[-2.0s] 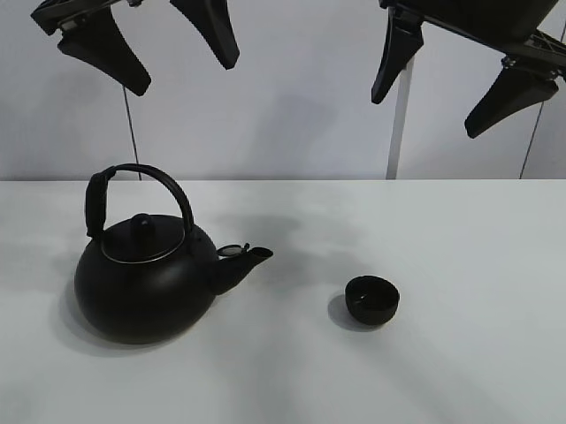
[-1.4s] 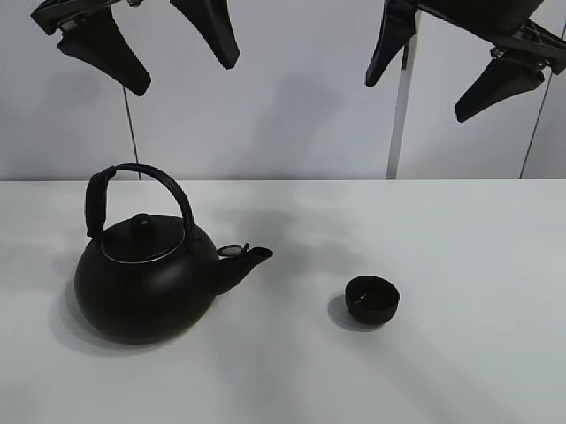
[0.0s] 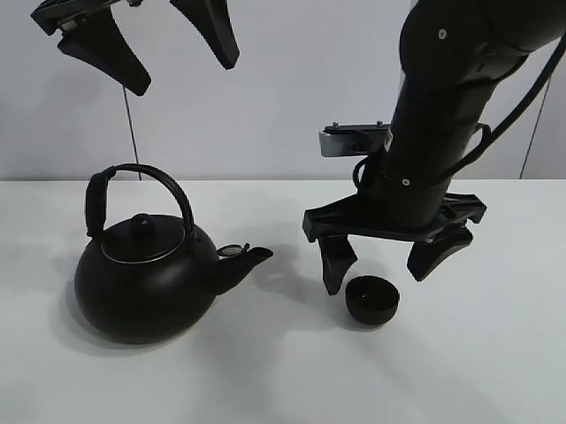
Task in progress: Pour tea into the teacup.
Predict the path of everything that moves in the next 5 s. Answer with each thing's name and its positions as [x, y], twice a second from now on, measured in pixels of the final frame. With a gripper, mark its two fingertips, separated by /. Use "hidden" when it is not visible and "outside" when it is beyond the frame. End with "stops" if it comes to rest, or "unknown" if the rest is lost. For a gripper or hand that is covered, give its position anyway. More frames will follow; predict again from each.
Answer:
small black teacup: [372, 300] [372, 300] [372, 300] [372, 300] [371, 300] [362, 305] [333, 296] [317, 298] [317, 303] stops
right gripper: [333, 293]/[417, 279] [327, 312]/[406, 293] [333, 305]/[404, 288] [333, 319]/[405, 302] [345, 317]/[399, 305] [336, 321]/[390, 312] [307, 313]/[361, 303] [292, 317]/[345, 304] [293, 323]/[344, 308] [277, 314]/[359, 290] [322, 217]/[415, 210]

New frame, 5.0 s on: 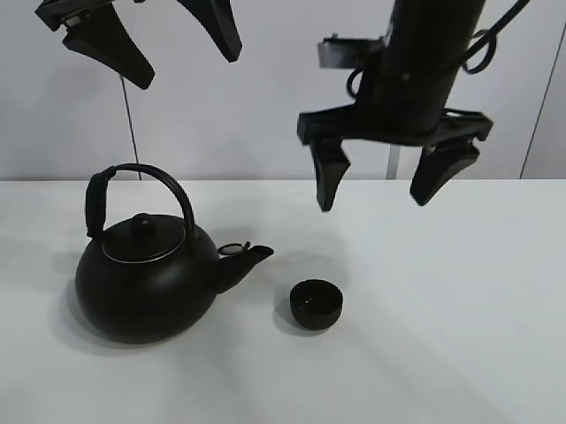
left gripper: [147, 86]/[233, 60] [147, 86]/[233, 60] [147, 86]/[233, 60] [146, 73]/[231, 51] [144, 60]/[228, 41] [131, 56]/[149, 37] [113, 72]/[61, 56] [102, 175]/[58, 176] [124, 211]/[89, 202] [140, 209]/[111, 199] [140, 194]/[113, 187]
right gripper: [325, 209]/[420, 203] [351, 149]/[448, 167] [346, 139]/[442, 162] [344, 136]/[440, 159] [343, 133]/[437, 157] [334, 109]/[424, 136] [324, 83]/[410, 113] [324, 80]/[409, 109] [323, 77]/[408, 107] [322, 71]/[405, 102] [322, 71]/[405, 102]

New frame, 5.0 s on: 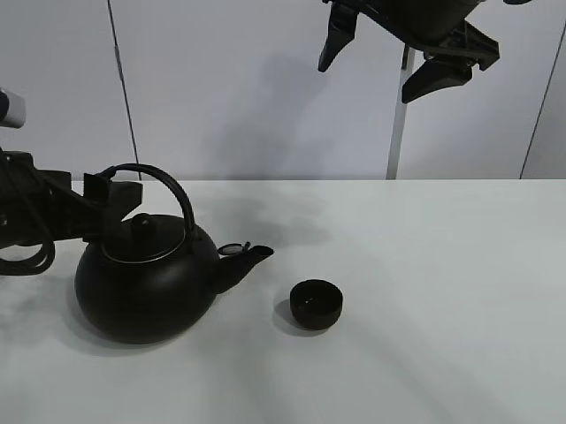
black teapot: [156, 268] [157, 267] [164, 264] [191, 259] [196, 252] [192, 249] [191, 246] [199, 243] [204, 242] [205, 239] [204, 236]
left gripper: [140, 194]/[113, 187] [134, 223]/[133, 194] [146, 223]/[141, 191] [174, 220]/[173, 185] [183, 214]/[181, 178] [181, 212]/[181, 173] [181, 211]/[184, 168] [187, 208]/[193, 165] [193, 208]/[201, 164] [195, 205]/[205, 161] [196, 204]/[206, 159]

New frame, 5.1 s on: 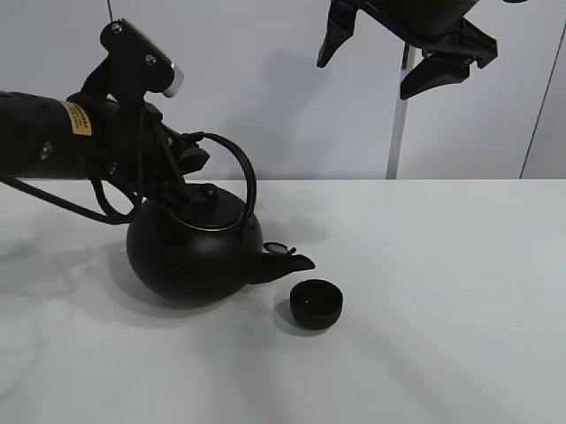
black teapot: [204, 236] [206, 237] [208, 239] [209, 239] [208, 239] [203, 239] [194, 238] [185, 241] [177, 254] [174, 257] [170, 261]
left gripper: [196, 203]/[206, 158] [198, 204]/[209, 160] [201, 205]/[212, 161] [202, 206]/[213, 162] [202, 206]/[213, 162] [195, 205]/[201, 163] [182, 202]/[179, 165] [171, 205]/[160, 170] [165, 216]/[153, 181] [165, 214]/[154, 182] [165, 211]/[155, 182]

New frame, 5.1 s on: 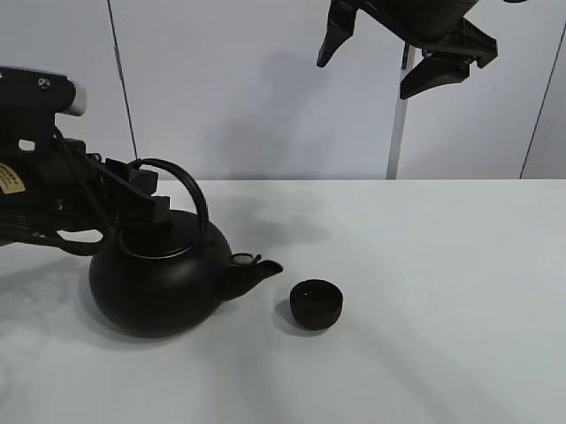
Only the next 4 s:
left gripper: [165, 210]/[156, 182] [163, 205]/[162, 179] [149, 217]/[106, 205] [127, 160]/[85, 156] [83, 87]/[120, 77] [67, 51]/[160, 29] [113, 92]/[202, 55] [122, 103]/[215, 64] [123, 109]/[216, 70]
right gripper: [320, 66]/[403, 98] [320, 66]/[403, 98] [320, 66]/[403, 98] [320, 66]/[403, 98] [320, 66]/[403, 98] [320, 66]/[403, 98] [321, 80]/[407, 112] [325, 113]/[416, 145] [326, 120]/[418, 153]

